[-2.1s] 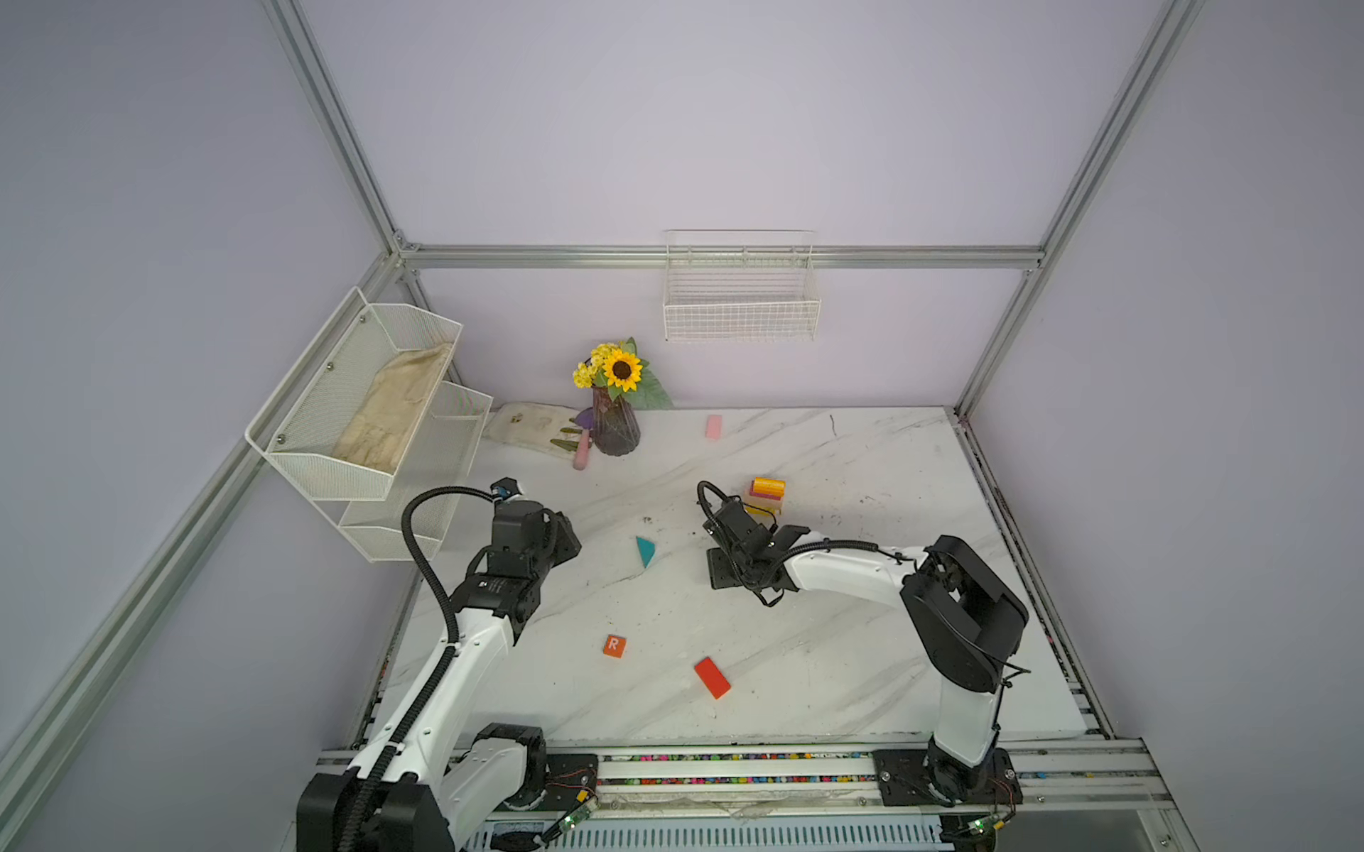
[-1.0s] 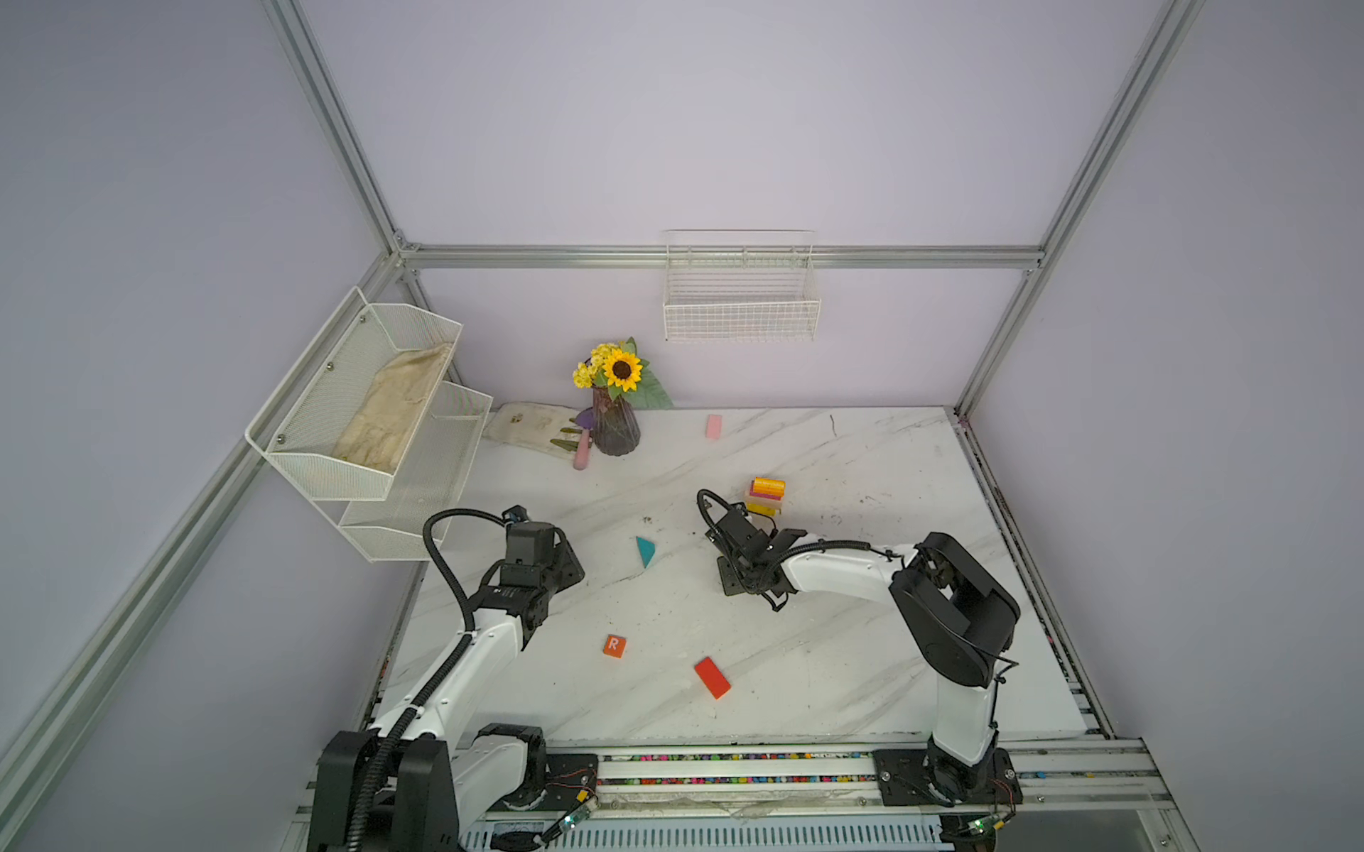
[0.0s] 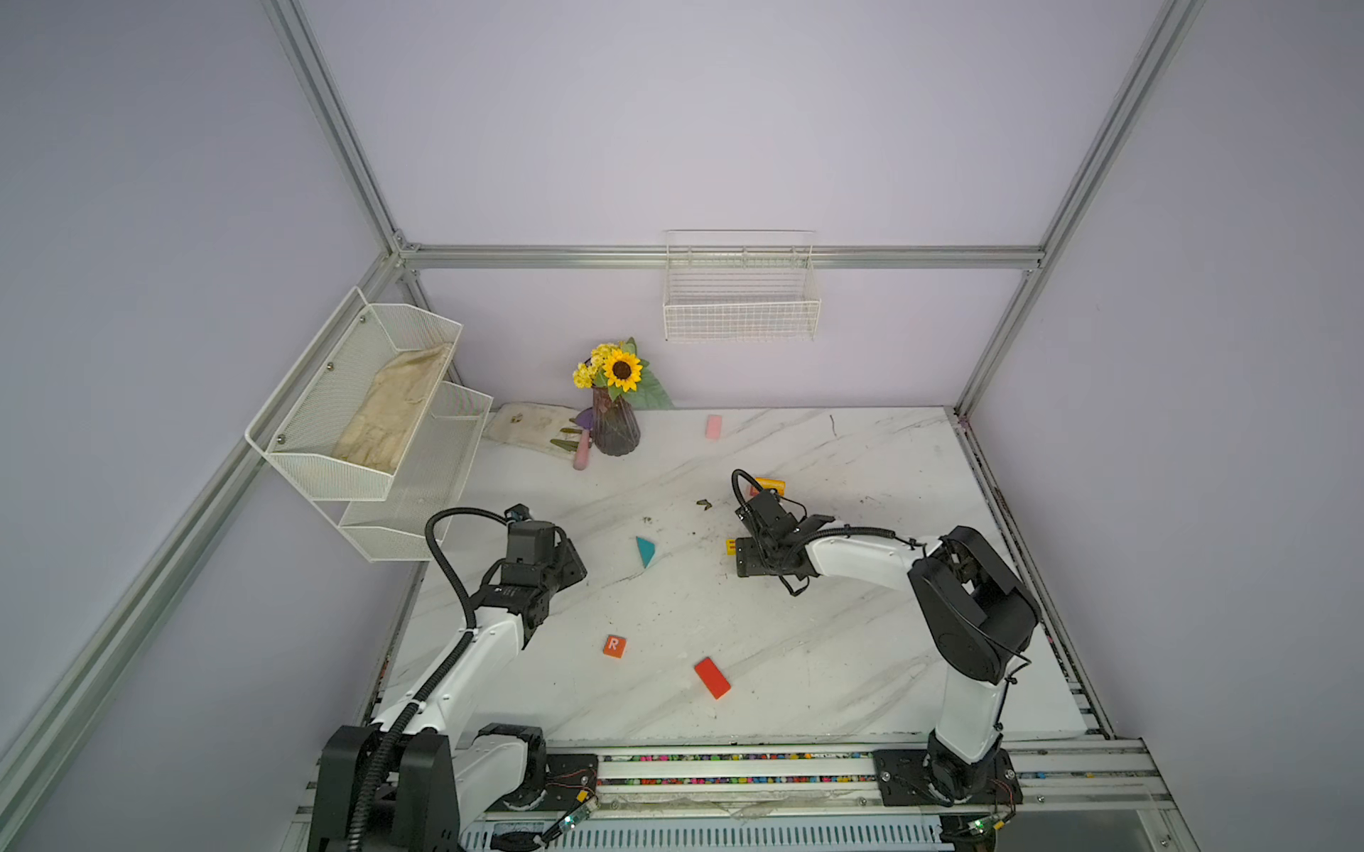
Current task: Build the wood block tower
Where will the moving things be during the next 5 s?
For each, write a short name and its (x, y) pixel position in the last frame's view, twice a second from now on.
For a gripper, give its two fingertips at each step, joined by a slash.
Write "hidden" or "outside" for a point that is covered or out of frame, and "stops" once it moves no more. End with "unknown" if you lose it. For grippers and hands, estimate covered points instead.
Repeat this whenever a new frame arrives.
right gripper: (742, 573)/(742, 539) (731, 567)/(731, 537) (723, 562)/(723, 536) (733, 525)/(734, 505) (747, 480)/(749, 461) (748, 485)/(750, 467) stops

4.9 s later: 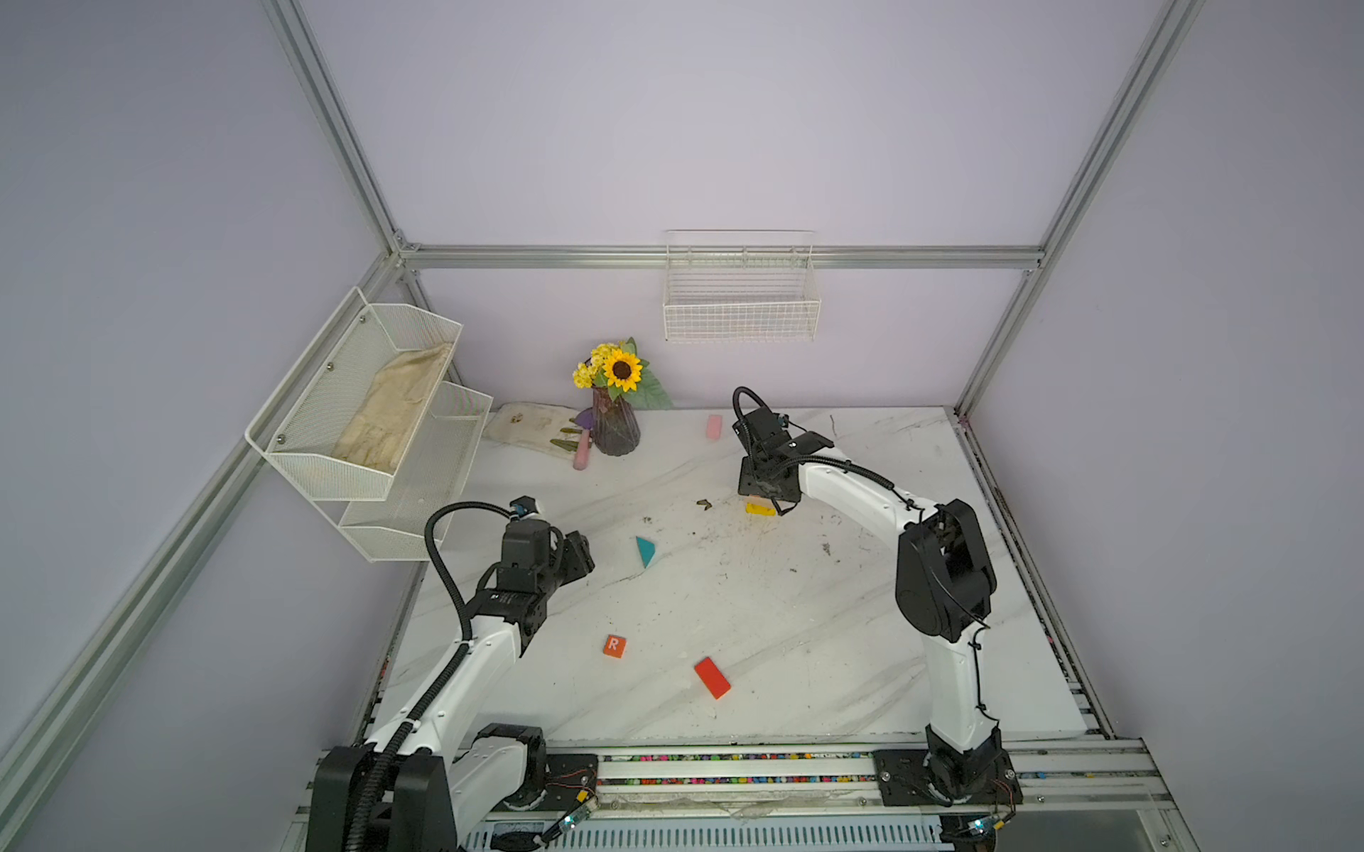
left gripper: (526, 530)/(580, 532) (526, 530)/(580, 532) (526, 530)/(580, 532) (526, 530)/(580, 532) (531, 530)/(586, 532) (621, 445)/(670, 446) (663, 418)/(705, 418) (688, 430)/(727, 431) (697, 439)/(733, 441) stops
right gripper: (746, 492)/(750, 473) (746, 492)/(750, 473) (746, 493)/(750, 474) (746, 494)/(750, 475) (740, 492)/(744, 460) (779, 476)/(788, 437) (804, 468)/(814, 427) (803, 466)/(814, 427) (801, 464)/(812, 426) (807, 470)/(820, 432) (812, 475)/(825, 438)

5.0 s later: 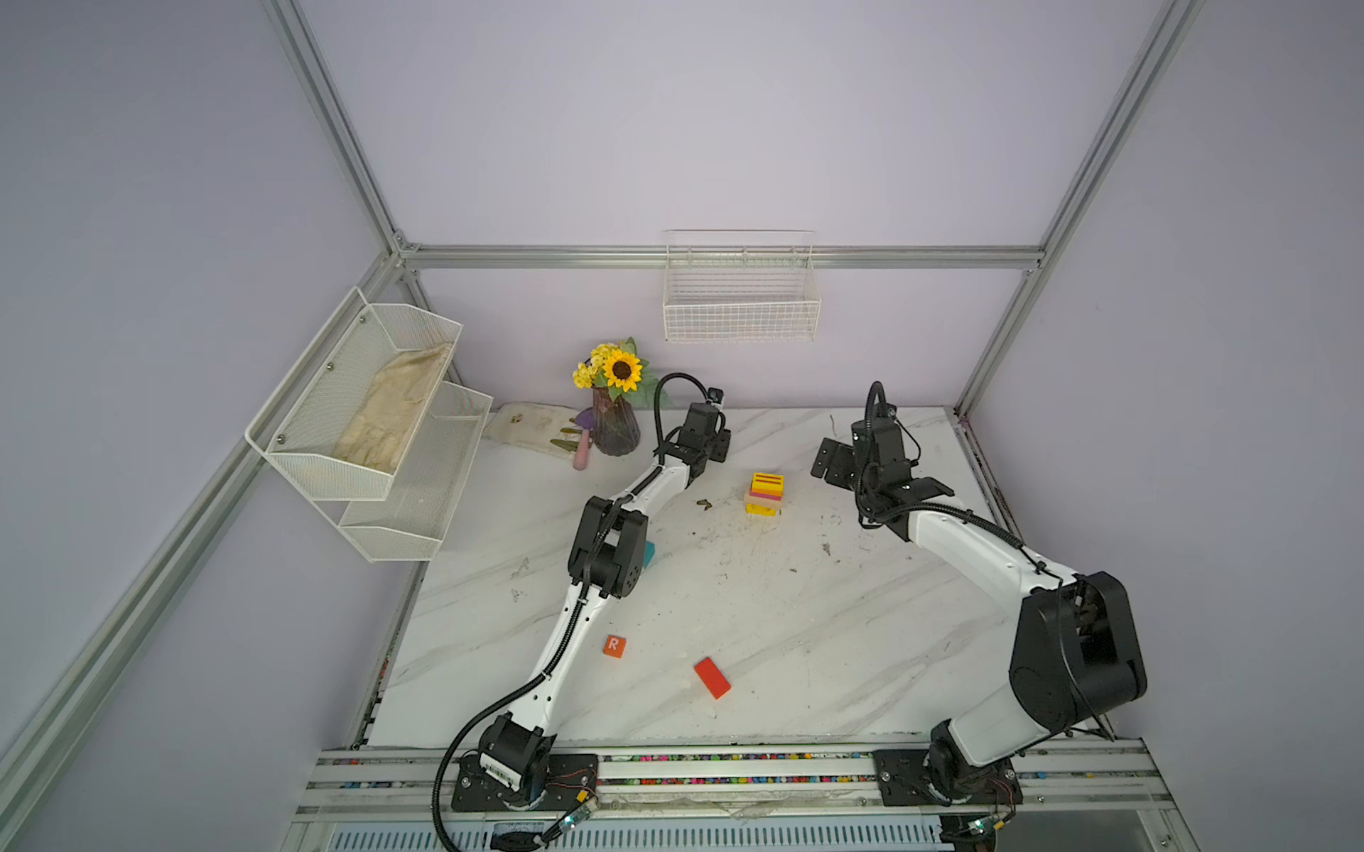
left gripper: (705, 432)/(725, 435) (705, 433)/(724, 435) (699, 446)/(718, 448) (677, 502)/(696, 504) (701, 558)/(719, 570) (711, 575)/(732, 596) (710, 570)/(738, 603) (677, 560)/(709, 589) (593, 554)/(637, 565) (514, 547)/(570, 543) (526, 548)/(584, 541)
right gripper: (812, 475)/(825, 439) (815, 474)/(827, 438) (815, 473)/(828, 436) (809, 471)/(821, 435) (806, 503)/(817, 467) (794, 535)/(804, 499) (774, 568)/(783, 532) (753, 582)/(760, 547) (731, 596)/(732, 564) (710, 609)/(706, 580) (714, 605)/(713, 584)

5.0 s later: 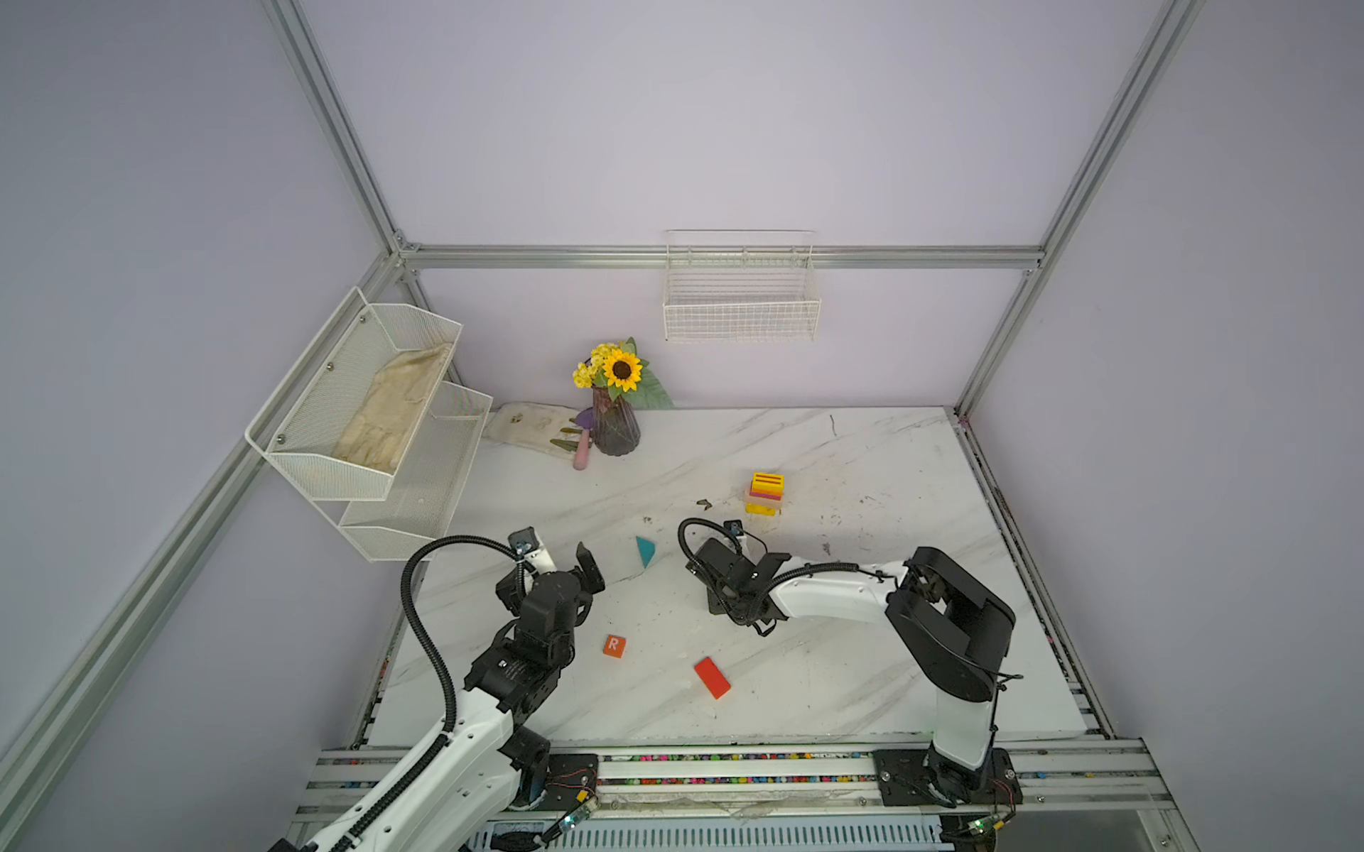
left gripper: (524, 547)/(582, 541) (556, 550)/(620, 547) stops
right gripper: (714, 611)/(712, 590) (723, 518)/(725, 496) (746, 485)/(749, 464) (752, 481)/(754, 461) (748, 477)/(752, 458) (748, 477)/(752, 458) (748, 478)/(752, 459) stops

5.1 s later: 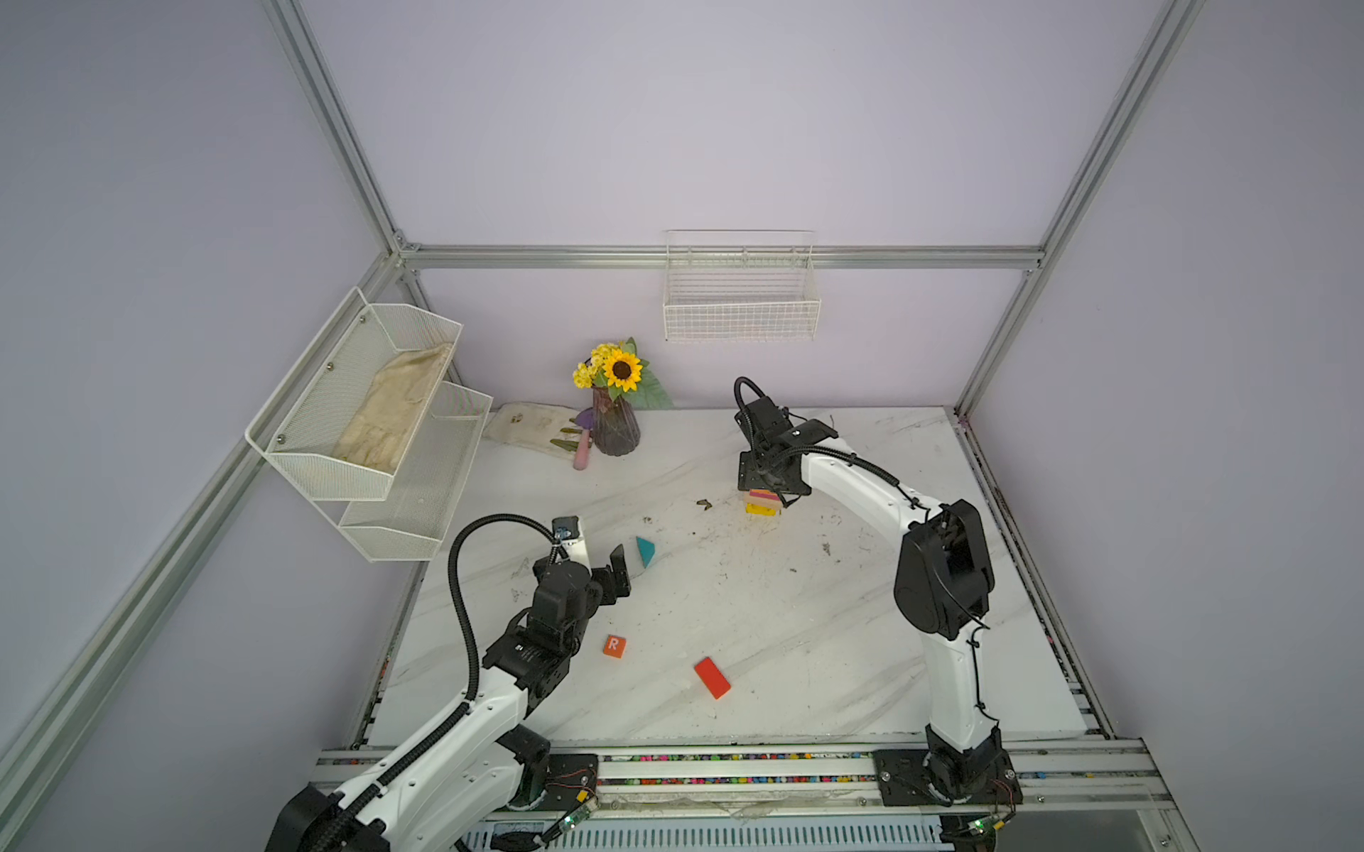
right gripper: (742, 488)/(746, 454) (721, 581)/(716, 535) (721, 701)/(705, 658) (703, 714)/(694, 675) (719, 692)/(715, 660) (725, 697)/(713, 670) (717, 673)/(710, 649) (722, 628)/(718, 603) (730, 576)/(728, 551) (745, 495)/(747, 472) (744, 478)/(748, 457)

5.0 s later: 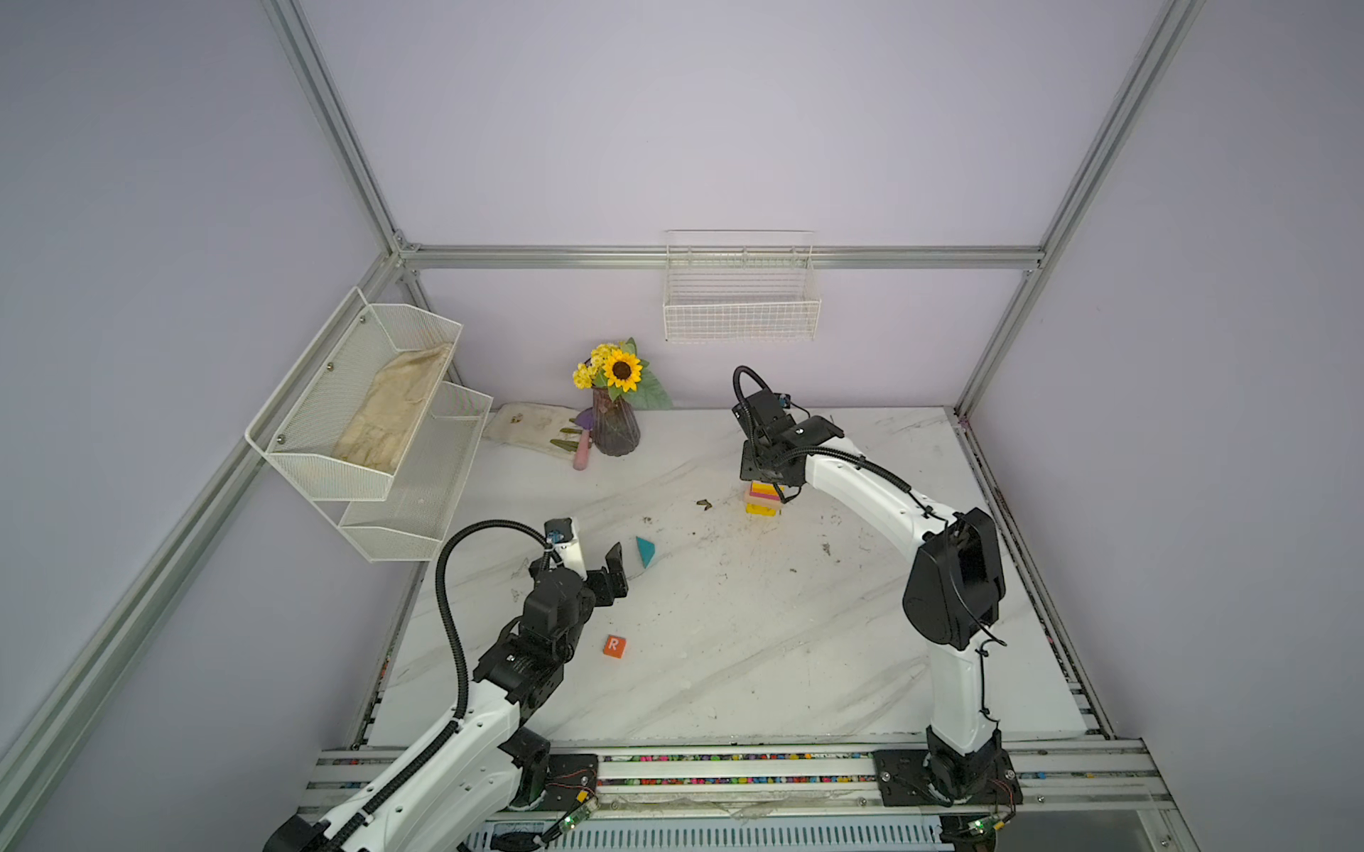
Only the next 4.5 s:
left gripper: (552, 545)/(618, 543) (552, 545)/(618, 543) (552, 545)/(618, 543) (552, 545)/(618, 543) (552, 545)/(618, 543) (552, 545)/(618, 543) (552, 545)/(618, 543) (552, 545)/(618, 543) (514, 556)/(577, 541) (483, 569)/(543, 545)
right gripper: (744, 477)/(748, 456) (748, 476)/(753, 455) (750, 479)/(754, 458) (750, 479)/(754, 458) (748, 479)/(753, 458) (748, 479)/(752, 456) (746, 481)/(751, 451) (751, 481)/(755, 446) (698, 576)/(691, 536) (647, 664)/(627, 627)

